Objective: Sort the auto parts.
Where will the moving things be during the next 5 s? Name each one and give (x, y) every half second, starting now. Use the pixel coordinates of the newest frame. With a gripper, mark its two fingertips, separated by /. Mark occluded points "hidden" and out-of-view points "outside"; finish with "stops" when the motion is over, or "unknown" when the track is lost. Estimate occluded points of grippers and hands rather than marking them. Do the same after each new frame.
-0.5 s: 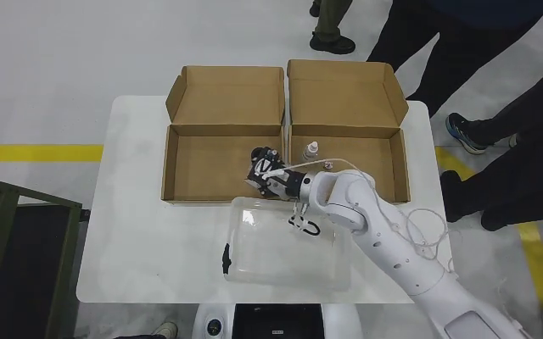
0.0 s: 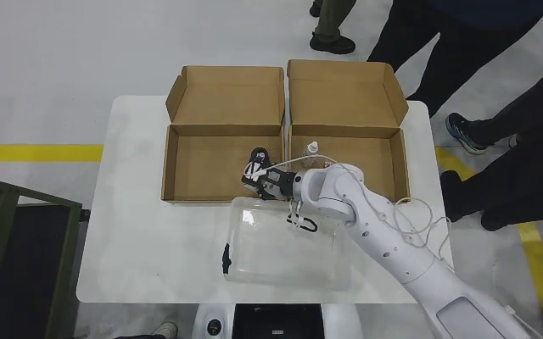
robot's right gripper: (245, 185)/(250, 172) (247, 186)/(251, 173) (249, 187)/(253, 174) (249, 190)/(255, 173) (241, 180)/(248, 162) (251, 172)/(262, 152) (304, 176)/(326, 153) (354, 197)/(400, 166) (380, 213)/(438, 187) stops

